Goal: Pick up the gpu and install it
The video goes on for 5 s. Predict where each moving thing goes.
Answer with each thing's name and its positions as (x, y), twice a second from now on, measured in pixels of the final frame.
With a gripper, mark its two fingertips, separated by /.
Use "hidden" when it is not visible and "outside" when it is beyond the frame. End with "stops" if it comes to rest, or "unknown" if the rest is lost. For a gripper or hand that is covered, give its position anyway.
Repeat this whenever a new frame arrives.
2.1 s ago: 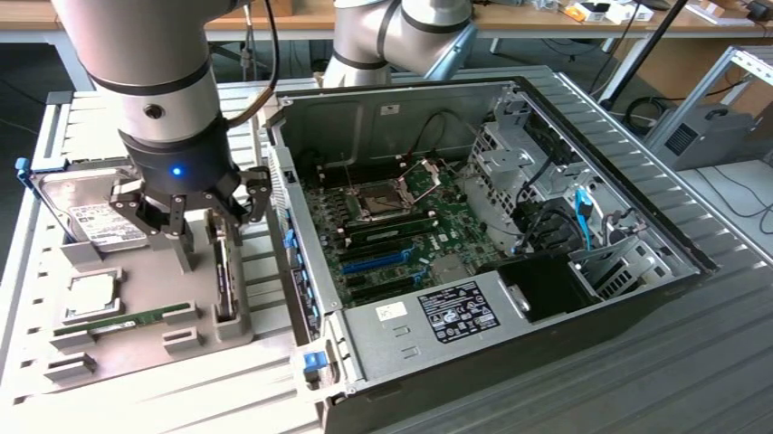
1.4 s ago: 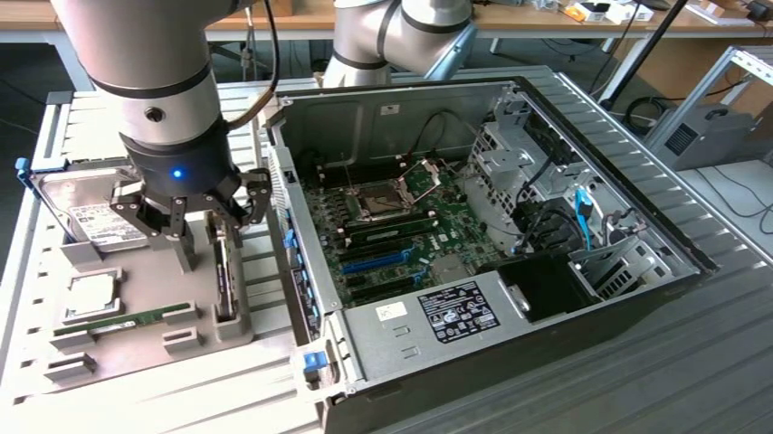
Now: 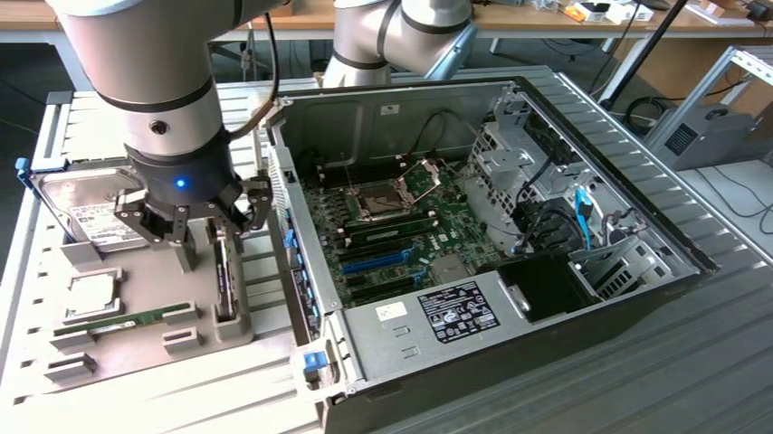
gripper: (237, 244)/(193, 251) (237, 247)/(195, 254) (238, 251)/(196, 257) (239, 254)/(197, 261) (239, 257)/(198, 263) stops

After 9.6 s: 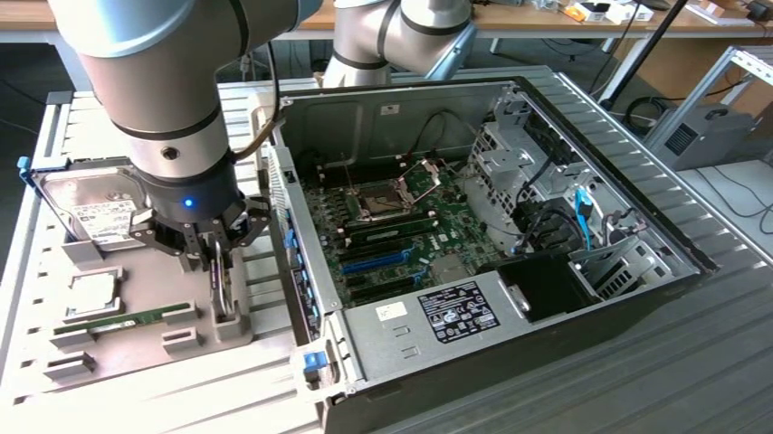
graphics card: (220, 266) (219, 266) (218, 264) (217, 262) (216, 258) (215, 255) (214, 249) (212, 242) (210, 235) stops
gripper: (228, 259)/(212, 261) (228, 258)/(212, 261) (227, 256)/(211, 259) (227, 253)/(211, 256) (225, 249)/(209, 251) (224, 244)/(207, 246) (222, 238)/(206, 241) (220, 228)/(202, 230) (218, 222)/(200, 224) stops

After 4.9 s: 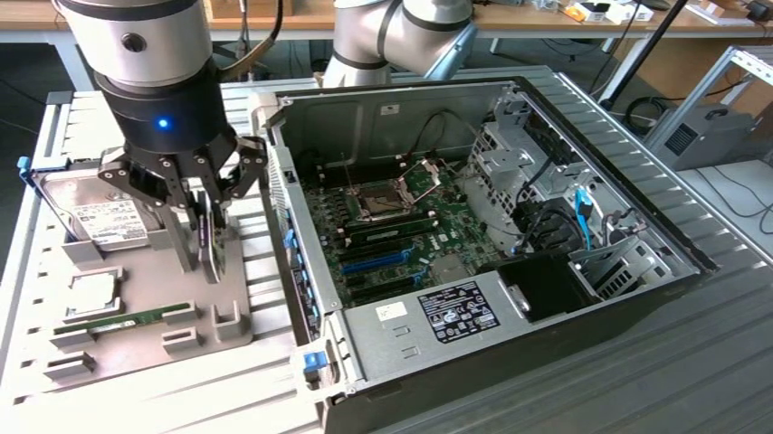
graphics card: (208, 230) (208, 228) (207, 224) (204, 214) (201, 201) (196, 186) (193, 176) (192, 172) (191, 168) stops
gripper: (217, 217)/(199, 220) (216, 215)/(198, 218) (215, 210)/(196, 213) (213, 202)/(194, 204) (209, 187)/(189, 189) (204, 168)/(183, 170) (201, 156)/(179, 158) (199, 150)/(177, 152) stops

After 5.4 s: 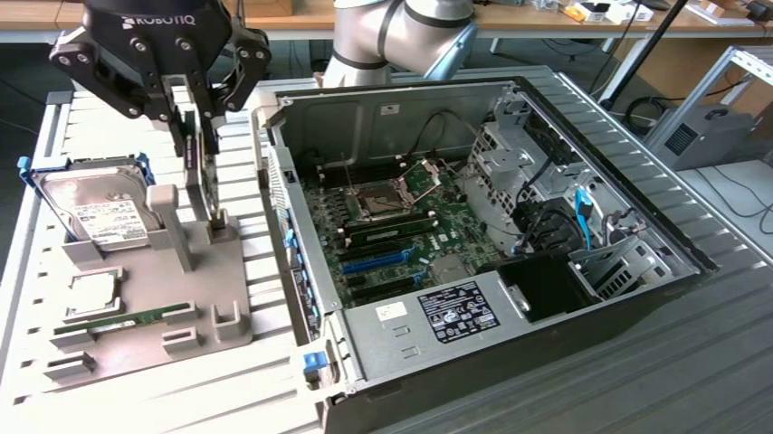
graphics card: (199, 163) (214, 160) (231, 158) (250, 155) (270, 153) (290, 150) (310, 146) (331, 143) (355, 140) (379, 137) (403, 134)
gripper: (208, 144)/(186, 146) (220, 142)/(198, 144) (235, 140)/(213, 142) (252, 138)/(231, 140) (274, 135)/(254, 137) (293, 133)/(273, 134) (313, 130)/(294, 132) (334, 128)/(315, 129) (356, 125)/(338, 127) (380, 123)/(363, 124) (404, 120)/(387, 121)

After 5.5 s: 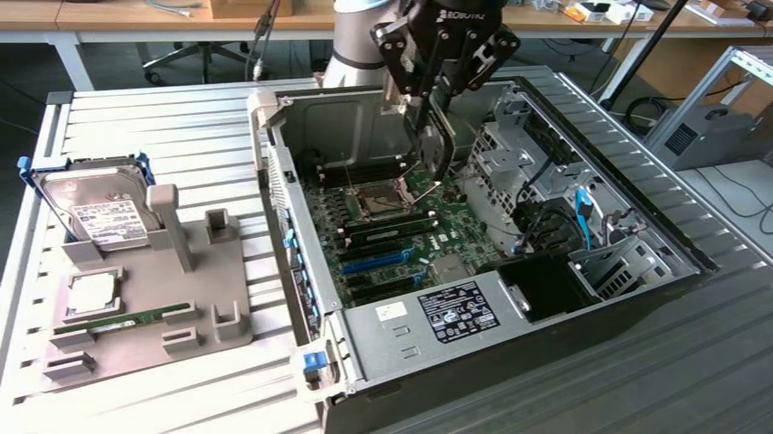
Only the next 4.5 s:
graphics card: (426, 130) (443, 128) (460, 125) (476, 122) (485, 121) (491, 120) (497, 119) (499, 122) (496, 130) (494, 134)
gripper: (431, 117)/(415, 118) (459, 114)/(444, 115) (474, 112)/(460, 113) (488, 110)/(474, 112) (503, 108)/(490, 110) (512, 107)/(499, 109) (514, 107)/(501, 109) (512, 112)/(499, 113) (509, 119)/(495, 121) (506, 125)/(493, 126)

